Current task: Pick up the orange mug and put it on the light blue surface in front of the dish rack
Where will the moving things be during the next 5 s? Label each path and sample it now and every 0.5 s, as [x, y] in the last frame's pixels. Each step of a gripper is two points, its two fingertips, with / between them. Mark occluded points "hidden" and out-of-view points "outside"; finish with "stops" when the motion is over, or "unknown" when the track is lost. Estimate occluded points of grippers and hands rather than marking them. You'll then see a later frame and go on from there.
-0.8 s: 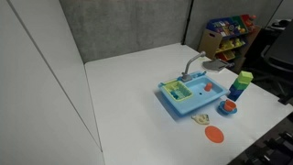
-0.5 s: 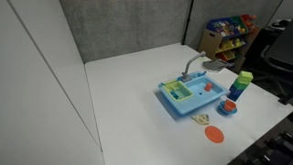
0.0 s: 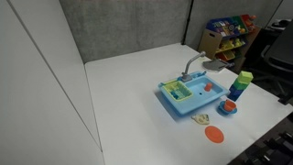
gripper: outside outside [284, 58]/[264, 64] [267, 82]/[250, 84] [265, 85]/[249, 87] [258, 85]/[242, 86] [253, 92]/[238, 94] [251, 99]/[236, 101] [247, 101]/[233, 103] [246, 102]/[232, 105] [242, 103]/[231, 105]

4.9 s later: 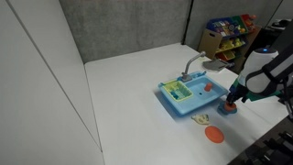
orange mug: [230, 106] [230, 106] [228, 102] [228, 95] [217, 94] [205, 93] [198, 95] [195, 97] stops
gripper: [243, 102]/[230, 105] [237, 104]/[232, 105] [233, 102]/[232, 102] [233, 94]/[232, 95] [222, 90]/[221, 90] [208, 90]/[207, 90] [202, 94]/[202, 94] [201, 95]/[199, 96] [207, 89]/[197, 91] [219, 78]/[204, 81] [244, 67]/[228, 71]

